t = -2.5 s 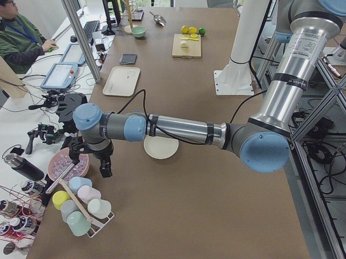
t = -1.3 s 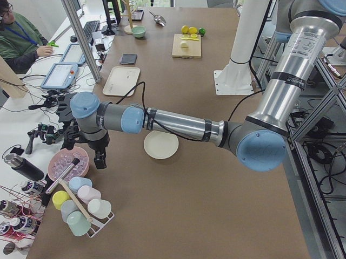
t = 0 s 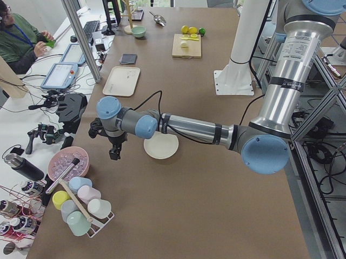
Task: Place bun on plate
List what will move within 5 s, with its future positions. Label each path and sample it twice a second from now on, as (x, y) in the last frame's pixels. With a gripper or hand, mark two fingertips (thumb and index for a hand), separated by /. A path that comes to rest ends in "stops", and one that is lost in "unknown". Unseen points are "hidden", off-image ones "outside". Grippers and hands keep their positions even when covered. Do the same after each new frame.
round cream plate: (161, 145) (161, 145) (161, 145) (161, 145) (161, 145) (160, 142) (158, 138) (157, 130) (160, 111) (163, 92) (167, 81)
hand on the left: (45, 44)/(48, 47) (42, 40)/(46, 42) (41, 37)/(45, 38) (40, 37)/(45, 38) (39, 36)/(43, 37) (40, 36)/(43, 38) stops
robot's left gripper: (117, 159)/(124, 142) (132, 156)/(139, 141) (142, 158)/(149, 144) (146, 162)/(153, 149) (149, 161)/(155, 151) (152, 158)/(155, 153) (150, 156)/(150, 155) (143, 135)/(144, 134) (140, 107)/(140, 106) (153, 97)/(153, 96) (166, 90)/(166, 90)

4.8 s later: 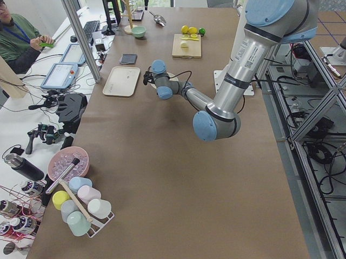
robot's left gripper: (161, 92)/(161, 92) (168, 89)/(169, 88) (160, 87)/(163, 77) (146, 92)/(149, 80) (134, 100)/(139, 87) (130, 100)/(136, 87) (131, 100)/(136, 88) (131, 102)/(136, 89) (131, 103)/(136, 90) stops
robot's right gripper: (147, 10)/(147, 5) (147, 10)/(147, 5) (147, 11)/(147, 7) (150, 19)/(150, 15) (158, 31)/(157, 27) (168, 36)/(167, 32) (177, 42)/(176, 38) (181, 46)/(180, 42) (182, 47)/(182, 43) (184, 46)/(184, 43) (184, 45)/(184, 45)

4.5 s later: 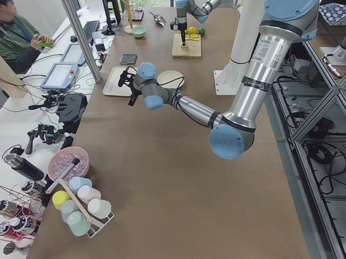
pale yellow bun: (184, 44) (179, 43) (174, 43) (170, 44) (167, 52) (166, 60) (167, 68) (168, 72) (169, 77) stops
hand on the left: (40, 36)/(44, 38) (42, 38)/(45, 40) (43, 40)/(47, 42) (44, 42)/(48, 44) (45, 43)/(48, 46) (44, 45)/(47, 48) stops
robot's left gripper: (130, 104)/(136, 91) (131, 104)/(136, 92) (132, 105)/(137, 93) (132, 105)/(137, 93) (132, 106)/(137, 94) (133, 104)/(138, 93) (134, 104)/(139, 92) (134, 104)/(139, 92) (132, 103)/(138, 91) (124, 105)/(129, 93) (105, 116)/(110, 102)
robot's right gripper: (184, 46)/(184, 43) (184, 45)/(184, 45) (179, 42)/(179, 42) (169, 42)/(169, 42) (164, 49)/(164, 48) (165, 61)/(165, 61) (170, 71)/(169, 70) (172, 75)/(171, 73) (173, 74)/(171, 70) (167, 68)/(165, 64) (155, 51)/(153, 47)

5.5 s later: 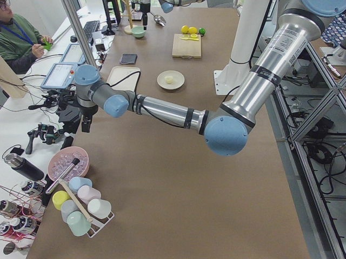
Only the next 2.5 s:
green-handled tool: (46, 44) (46, 44) (46, 45) (45, 43) (44, 40) (42, 38)
hand on the left: (42, 45)/(44, 49) (43, 42)/(46, 45) (44, 40)/(48, 42) (44, 38)/(48, 42) stops
hand on the right: (46, 38)/(51, 42) (48, 39)/(53, 43) (50, 40)/(55, 44) (47, 38)/(51, 41) (43, 35)/(47, 37) (38, 32)/(42, 33)
robot's left gripper: (88, 131)/(93, 115) (83, 144)/(87, 126) (89, 165)/(94, 145) (102, 178)/(105, 158) (104, 177)/(107, 158) (106, 179)/(108, 159)
robot's right gripper: (145, 31)/(145, 27) (146, 14)/(145, 10) (151, 9)/(150, 4) (153, 8)/(152, 3) stops

